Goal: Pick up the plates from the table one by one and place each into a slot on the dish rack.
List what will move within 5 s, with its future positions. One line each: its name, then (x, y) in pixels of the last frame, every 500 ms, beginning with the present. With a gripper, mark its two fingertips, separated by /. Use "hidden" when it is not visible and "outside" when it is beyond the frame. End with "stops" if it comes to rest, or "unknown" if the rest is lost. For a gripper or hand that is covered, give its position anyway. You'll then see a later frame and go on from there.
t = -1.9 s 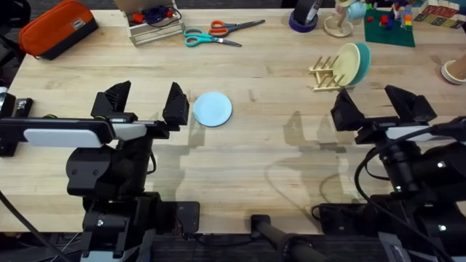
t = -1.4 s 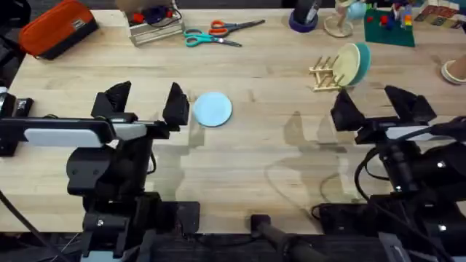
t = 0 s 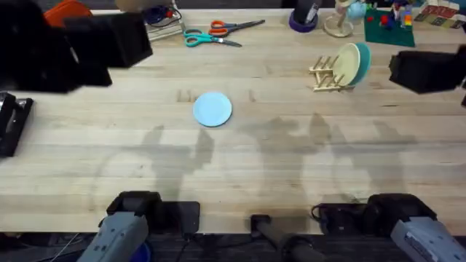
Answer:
robot's left gripper: (66, 27)/(135, 27) (108, 48)/(161, 43) (137, 50)/(150, 49) (153, 50)/(153, 50) (165, 51)/(165, 51) (189, 79)/(189, 79) (192, 85)/(193, 85) (196, 93)/(196, 93) (203, 108)/(203, 108) stops
robot's right gripper: (399, 58)/(461, 51) (385, 51)/(440, 45) (381, 52)/(434, 46) stops

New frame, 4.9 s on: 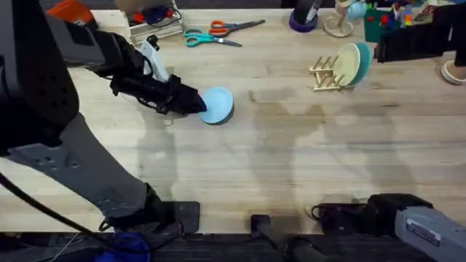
robot's left gripper: (204, 107)/(204, 107) (204, 109)/(204, 109) (206, 92)/(206, 92) (205, 91)/(205, 91) (206, 105)/(206, 105) stops
robot's right gripper: (381, 53)/(434, 47) (381, 53)/(434, 47) (381, 53)/(434, 47) (381, 53)/(434, 47) (381, 53)/(434, 47) (381, 53)/(434, 48) (352, 43)/(390, 52) (283, 51)/(314, 64) (233, 79)/(261, 88) (211, 94)/(239, 102) (218, 97)/(219, 97)

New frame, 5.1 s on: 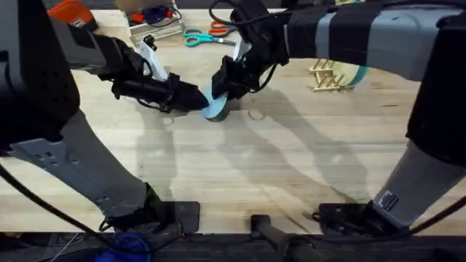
light blue plate: (215, 99) (224, 107) (252, 91) (312, 60) (360, 43) (370, 40) (362, 42) (350, 52) (342, 64) (339, 69) (340, 69)
robot's left gripper: (206, 103)/(206, 103) (203, 104)/(203, 104) (183, 99)/(184, 99) (167, 106)/(168, 106) (149, 108)/(185, 108) stops
robot's right gripper: (218, 97)/(218, 97) (223, 104)/(223, 104) (253, 90)/(254, 90) (315, 54)/(315, 54) (366, 40)/(366, 40) (381, 38)/(381, 38) (366, 40)/(366, 40) (354, 49)/(354, 49) (346, 58)/(346, 58) (343, 59)/(348, 58) (344, 57)/(352, 55)

